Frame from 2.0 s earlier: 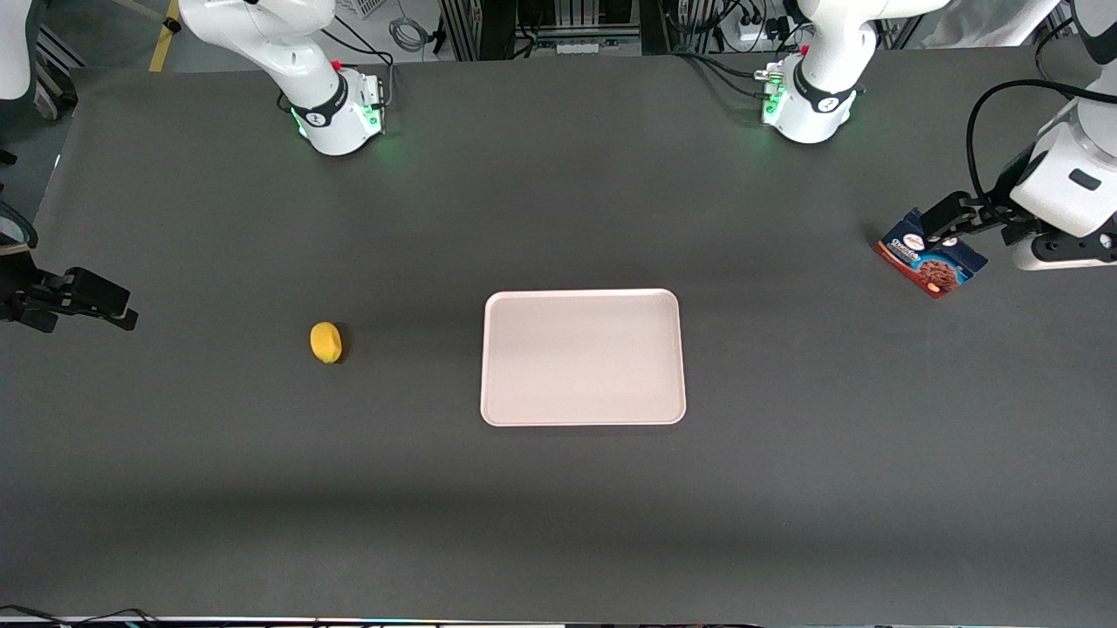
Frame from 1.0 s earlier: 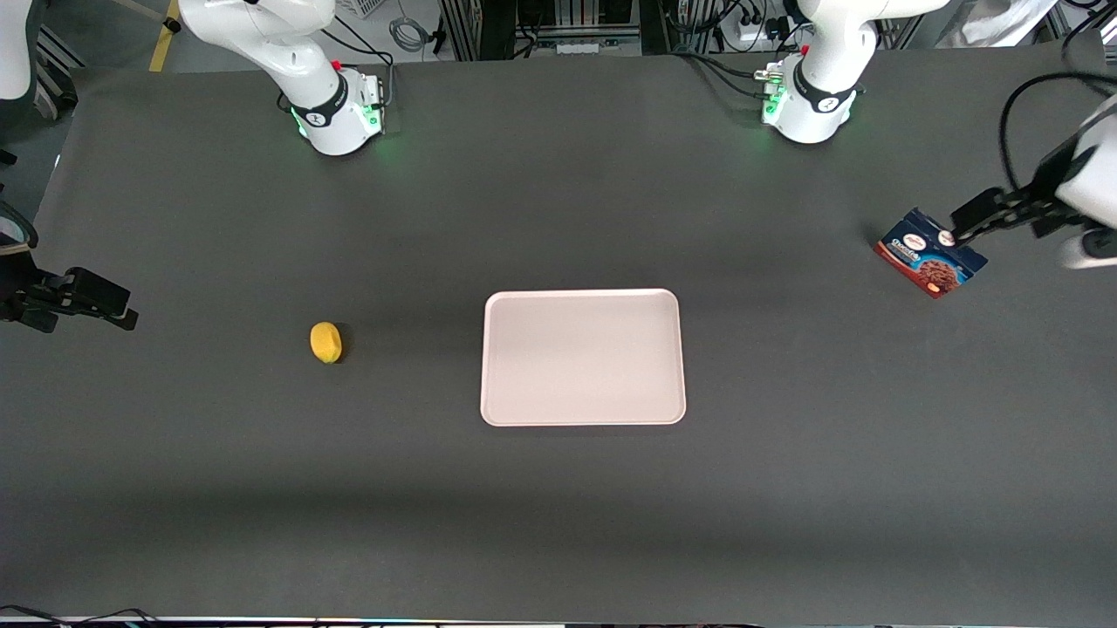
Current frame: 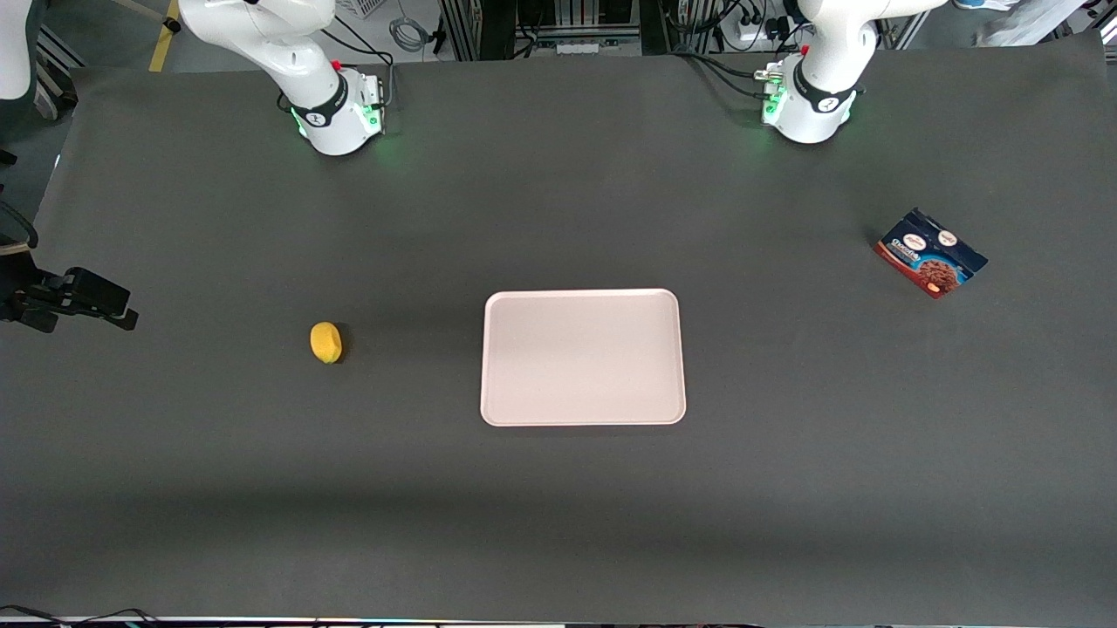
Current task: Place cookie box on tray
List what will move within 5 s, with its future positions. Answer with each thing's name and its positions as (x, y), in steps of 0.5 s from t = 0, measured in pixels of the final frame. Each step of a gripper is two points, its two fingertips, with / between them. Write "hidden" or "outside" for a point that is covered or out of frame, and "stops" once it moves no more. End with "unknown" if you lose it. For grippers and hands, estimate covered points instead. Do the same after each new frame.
right gripper: outside (1099, 161)/(1094, 154) (1052, 173)/(1045, 166) (1033, 184)/(1026, 177) (1009, 202)/(1002, 195) (995, 218)/(988, 211) (969, 256)/(962, 248) (960, 263)/(953, 255) (948, 269)/(943, 258) (937, 274)/(934, 262) (932, 276)/(929, 263)

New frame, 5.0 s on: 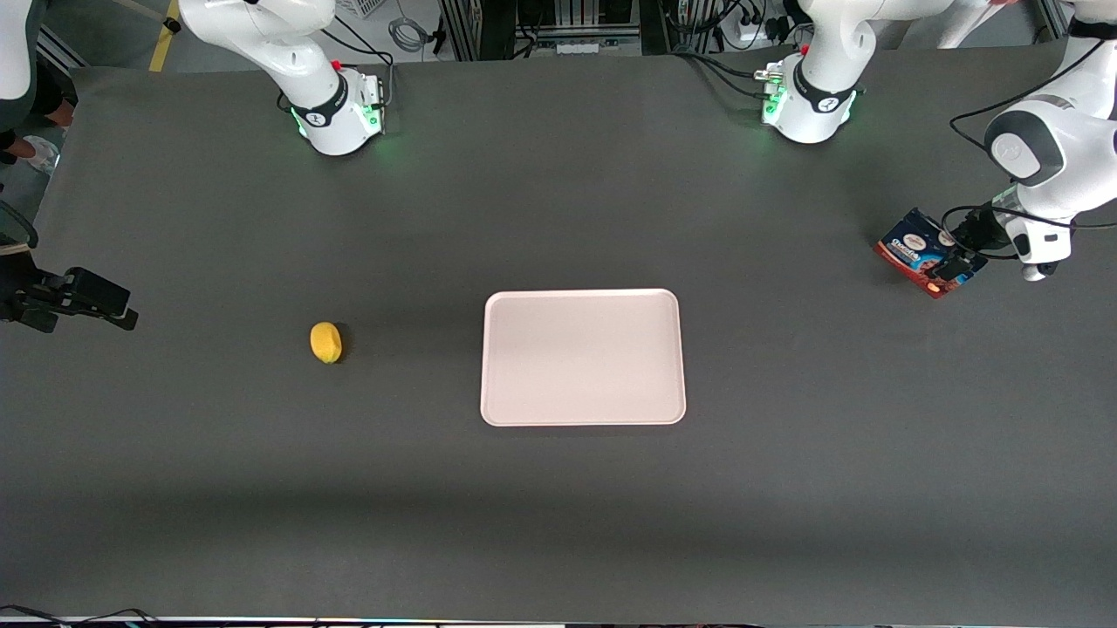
blue and red cookie box: (930, 253) (930, 253) (930, 253) (929, 256) (930, 262) (978, 244) (965, 214) (815, 195) (674, 221) (637, 282) (638, 333)
right gripper: (932, 276)/(929, 263) (929, 272)/(927, 262) (927, 267)/(927, 260) (929, 262)/(929, 258) (935, 263)/(934, 260) (985, 247)/(982, 244) (965, 218)/(961, 214) (807, 190)/(811, 185) (662, 210)/(678, 206) (623, 274)/(649, 272) (625, 328)/(652, 328)

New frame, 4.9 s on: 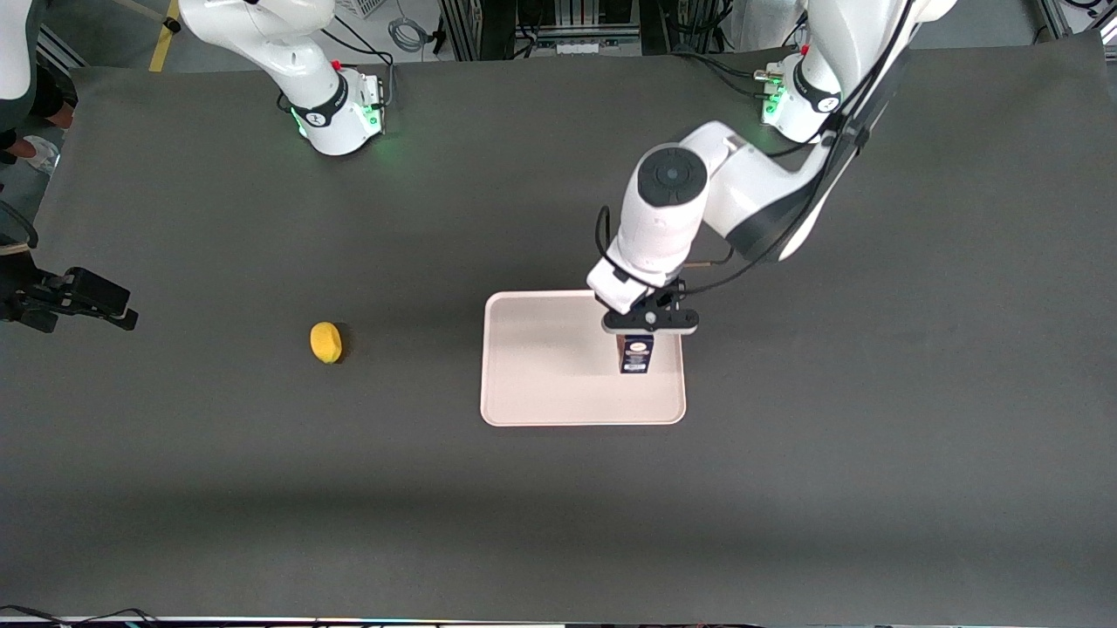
blue and red cookie box: (635, 328) (648, 352) stops
right gripper: (623, 323)/(649, 323) (635, 349)/(661, 349) (635, 352)/(663, 352) (634, 354)/(665, 354) (621, 352)/(675, 354) (627, 344)/(681, 345) (730, 249)/(717, 225) (953, 265)/(947, 244) (940, 308)/(935, 295) (885, 288)/(878, 272) (855, 270)/(846, 253)

